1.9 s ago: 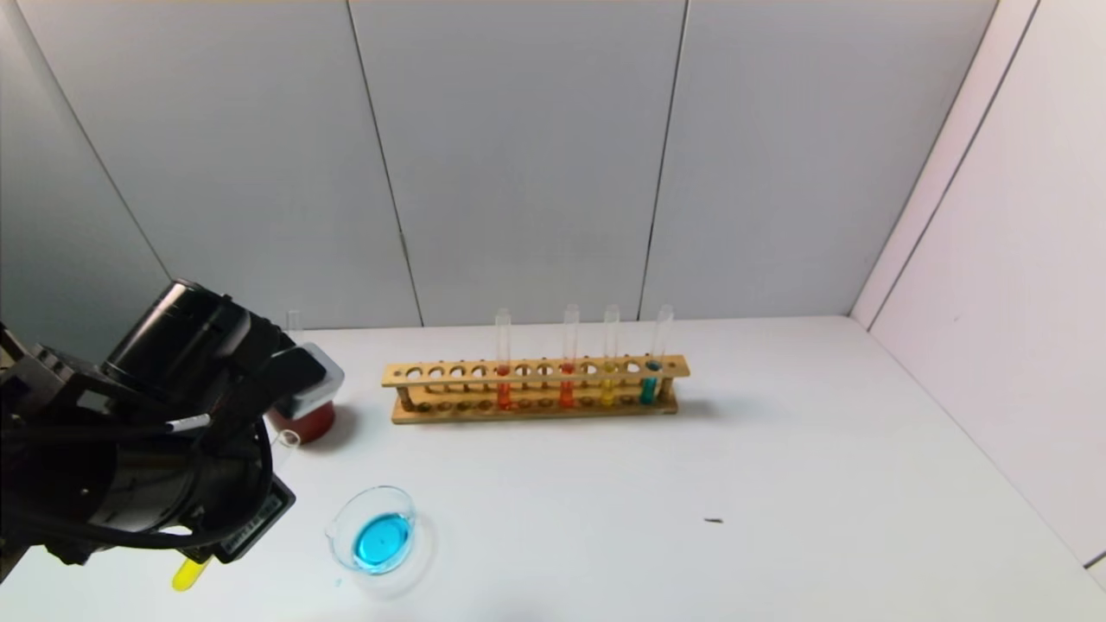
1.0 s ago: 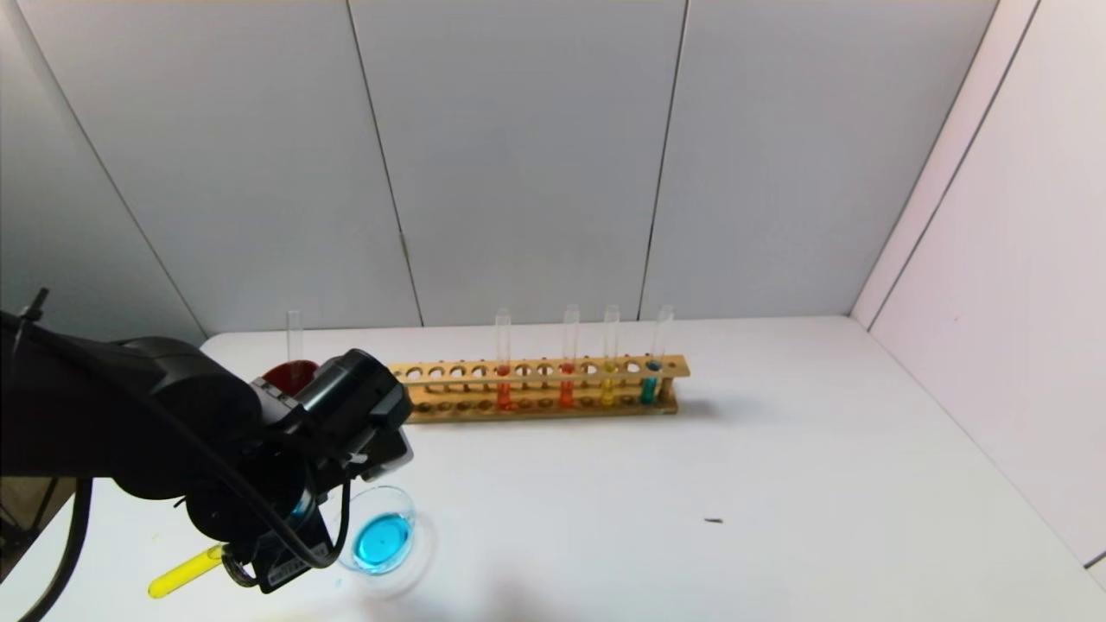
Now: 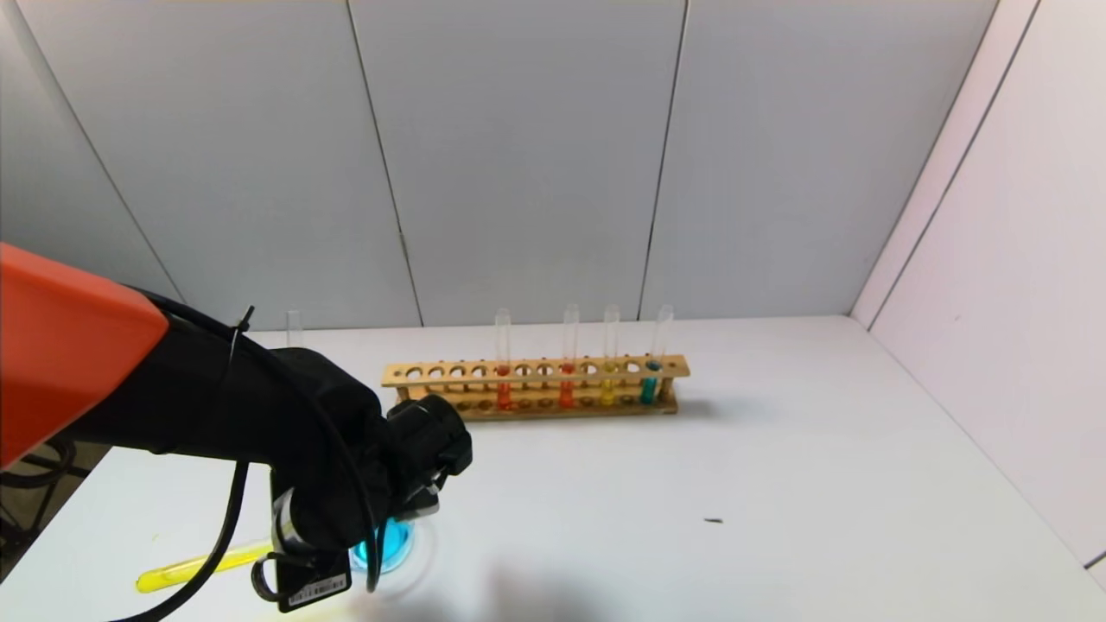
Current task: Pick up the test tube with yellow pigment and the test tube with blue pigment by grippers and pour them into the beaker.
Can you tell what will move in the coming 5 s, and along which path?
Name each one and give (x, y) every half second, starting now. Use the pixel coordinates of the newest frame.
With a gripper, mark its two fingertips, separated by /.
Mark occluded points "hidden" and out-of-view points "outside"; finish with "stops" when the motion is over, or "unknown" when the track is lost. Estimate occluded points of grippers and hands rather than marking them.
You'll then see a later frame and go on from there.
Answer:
glass test tube with yellow pigment: (252, 553) (251, 547) (251, 541) (243, 541) (239, 541) (249, 536) (252, 535) (256, 534) (263, 529) (256, 527) (234, 457)
robot's left gripper: (307, 517)/(308, 533) (311, 509)/(311, 525) (307, 513)/(307, 528) (302, 516)/(301, 532) (295, 520)/(292, 537) (305, 517)/(302, 534) (310, 518)/(308, 534) (311, 519)/(308, 535) (323, 509)/(322, 525) (321, 475)/(329, 487) (279, 393)/(294, 400)

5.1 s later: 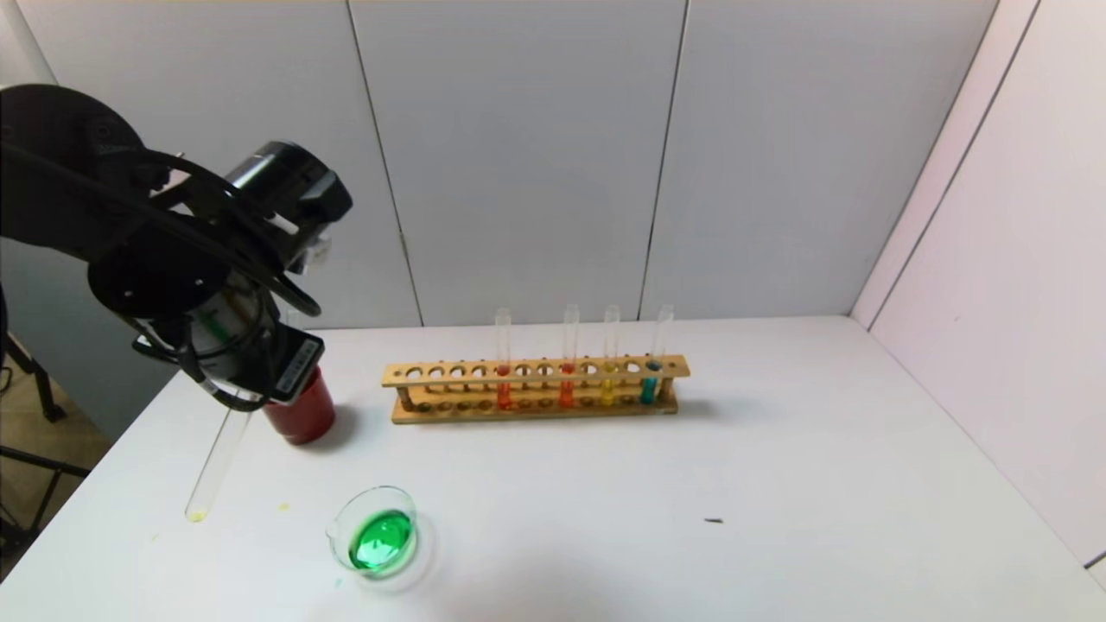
glass test tube with yellow pigment: (228, 434) (248, 353) (272, 324) (287, 318) (299, 320) (305, 341) (304, 363) stops
robot's left gripper: (262, 365)/(277, 372) (254, 290)/(270, 293) (269, 267)/(283, 269) (279, 269)/(293, 270) (294, 274)/(307, 275) (304, 291)/(316, 292) (296, 316)/(308, 317) (277, 325)/(315, 327) (236, 324)/(323, 329) (134, 294)/(248, 298) outside/(28, 449)

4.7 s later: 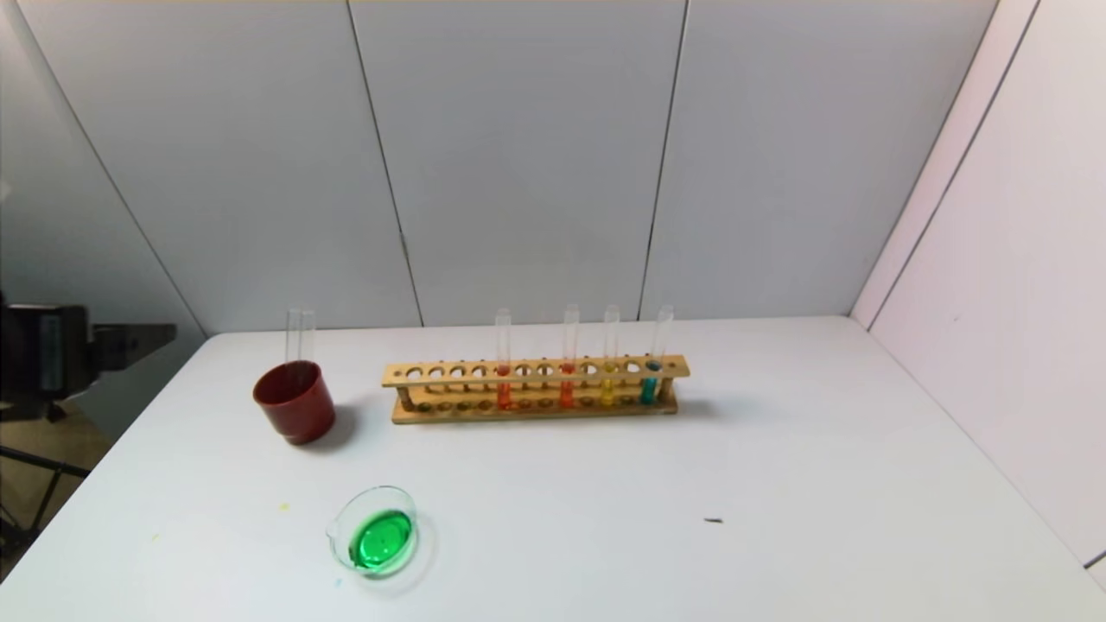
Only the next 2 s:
robot's left gripper: (50, 304)/(184, 307) outside outside outside outside

